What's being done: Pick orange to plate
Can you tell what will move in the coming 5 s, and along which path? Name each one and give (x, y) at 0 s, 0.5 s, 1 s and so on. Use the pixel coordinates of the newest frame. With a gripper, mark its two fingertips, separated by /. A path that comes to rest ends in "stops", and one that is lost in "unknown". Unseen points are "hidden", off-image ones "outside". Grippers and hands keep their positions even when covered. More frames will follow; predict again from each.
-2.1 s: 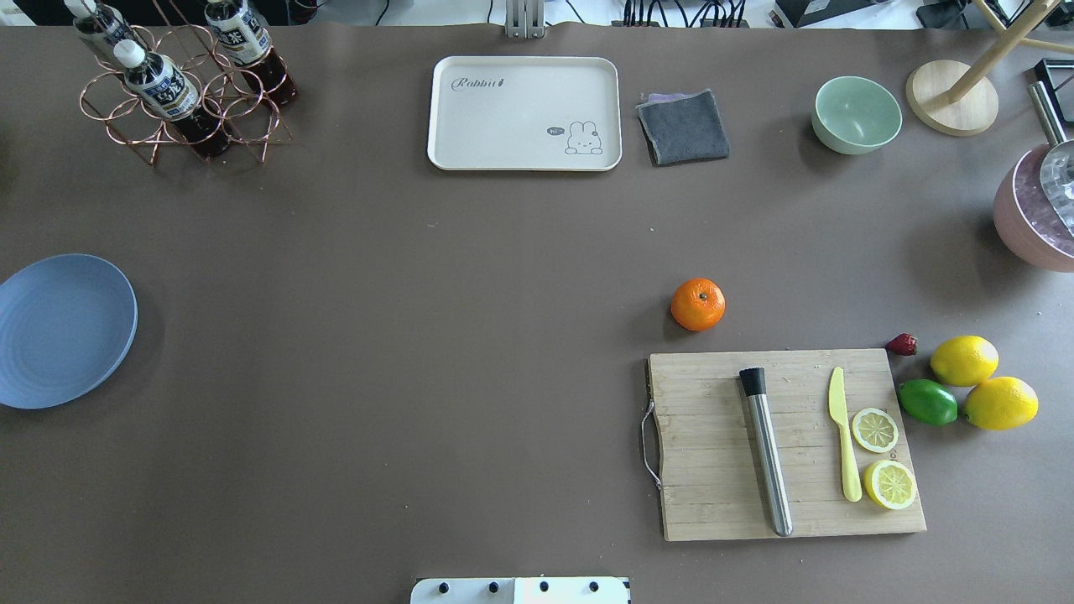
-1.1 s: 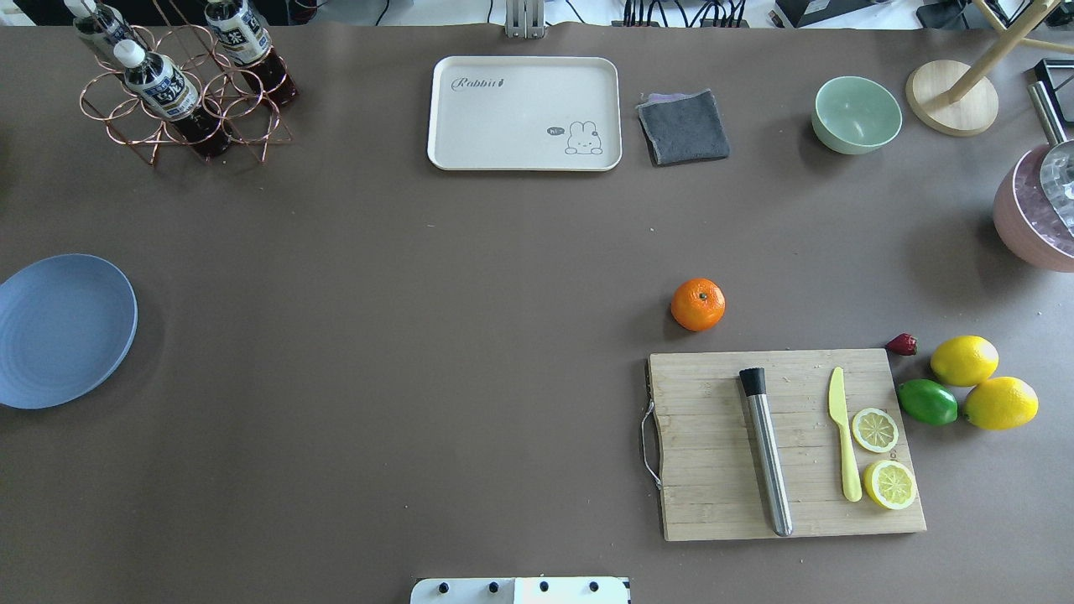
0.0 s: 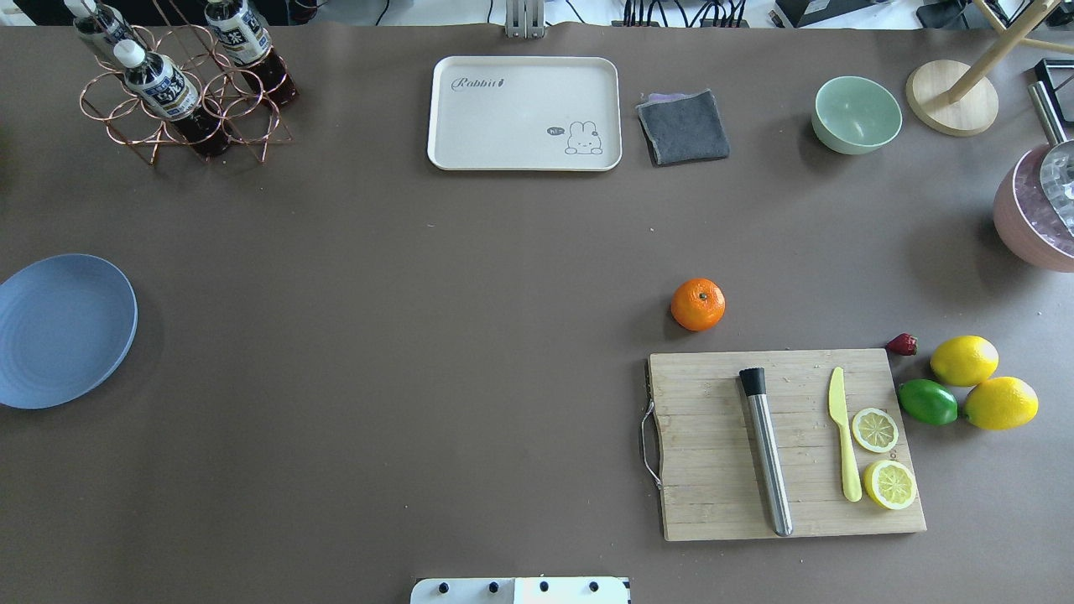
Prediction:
robot's left gripper: outside outside outside outside outside outside outside outside outside outside/(5, 321) outside

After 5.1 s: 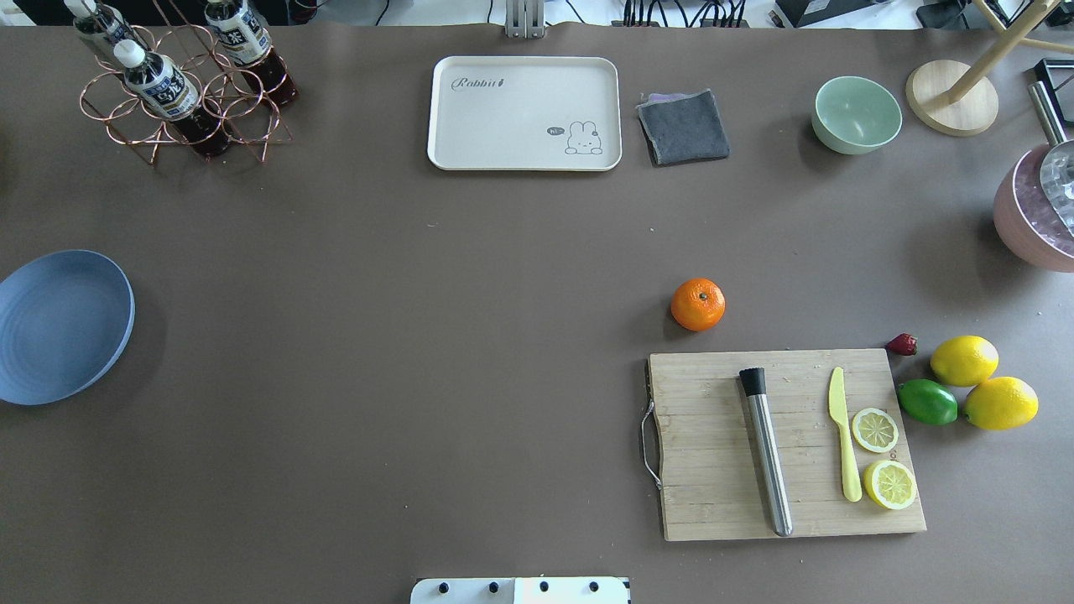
blue plate: (52, 327) (92, 320) (146, 285) (293, 287) (420, 310) (503, 364) (519, 379) stops
orange: (698, 304) (698, 304) (698, 304) (698, 304) (698, 304) (698, 304) (698, 304) (698, 304) (697, 303) (674, 296) (571, 326)
robot's left gripper: outside (16, 325)/(19, 324) (68, 290)/(70, 290) (213, 306)/(216, 305) (347, 329)/(349, 328) (427, 385)/(430, 384) (439, 400)/(448, 397) (411, 404)/(467, 386) (410, 402)/(466, 383) (404, 386)/(460, 367) (336, 328)/(391, 311)
robot's right gripper: outside outside (990, 242)/(1048, 230) (791, 239)/(853, 232) (698, 268)/(761, 263) (686, 290)/(748, 284) (681, 296)/(740, 290) (667, 296)/(726, 290) (671, 305)/(725, 299) (651, 297)/(698, 294) (542, 316)/(593, 319)

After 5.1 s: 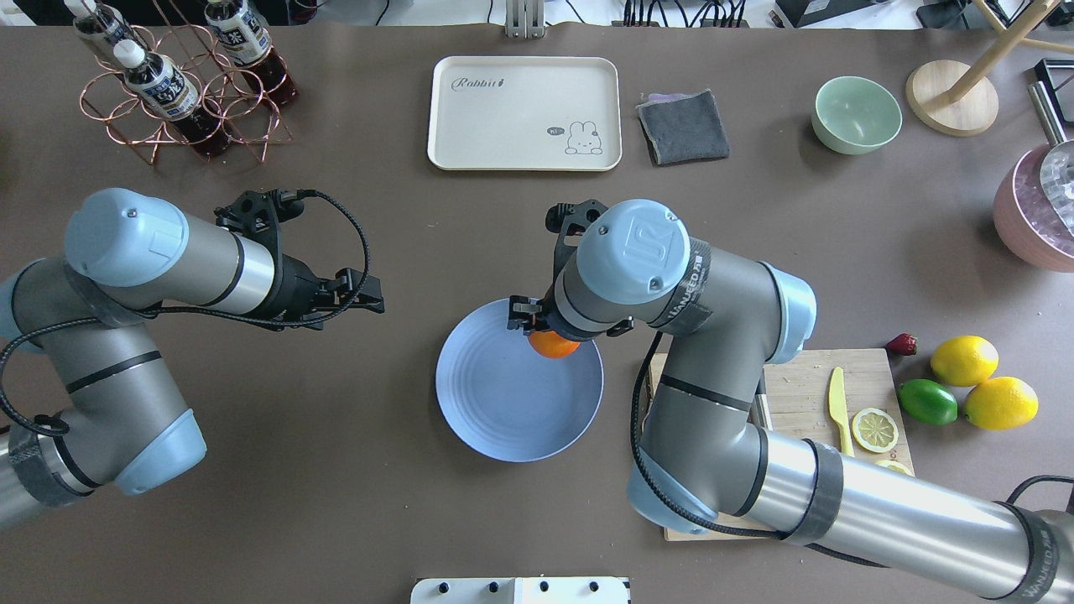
orange: (555, 331) (538, 360) (522, 388) stops
robot's left gripper: (325, 323)/(381, 307) (298, 314)/(354, 300) (300, 317)/(356, 303) (289, 317)/(346, 302) (181, 259)/(247, 252) outside/(23, 214) outside outside outside outside outside
robot's right gripper: (528, 328)/(579, 331) (496, 375)/(547, 378) (495, 384)/(546, 387) (488, 373)/(555, 376) (632, 288)/(700, 290) (856, 254)/(919, 241) (1060, 265)/outside outside outside outside outside

